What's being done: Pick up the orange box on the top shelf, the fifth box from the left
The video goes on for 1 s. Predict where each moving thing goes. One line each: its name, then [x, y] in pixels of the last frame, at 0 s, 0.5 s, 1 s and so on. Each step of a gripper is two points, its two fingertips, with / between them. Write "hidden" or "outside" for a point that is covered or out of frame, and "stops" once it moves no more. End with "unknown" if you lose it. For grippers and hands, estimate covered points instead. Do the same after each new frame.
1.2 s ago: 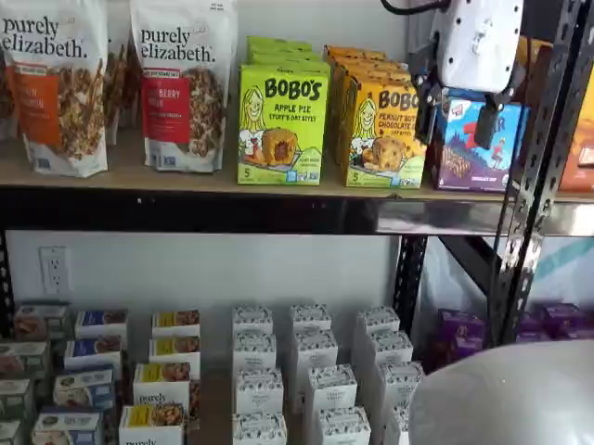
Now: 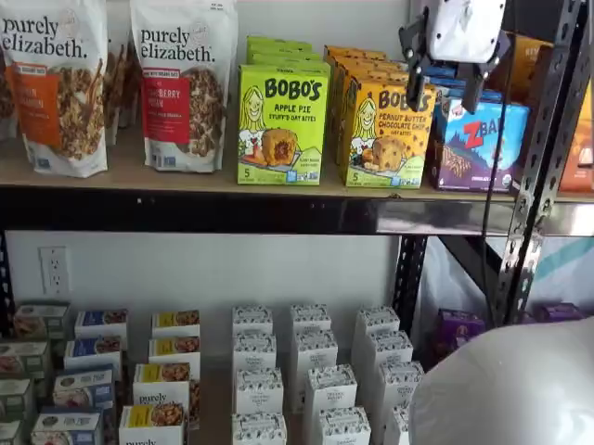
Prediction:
robot gripper: [412, 104]/[468, 112] [394, 81]/[448, 87] [376, 67]/[427, 75]

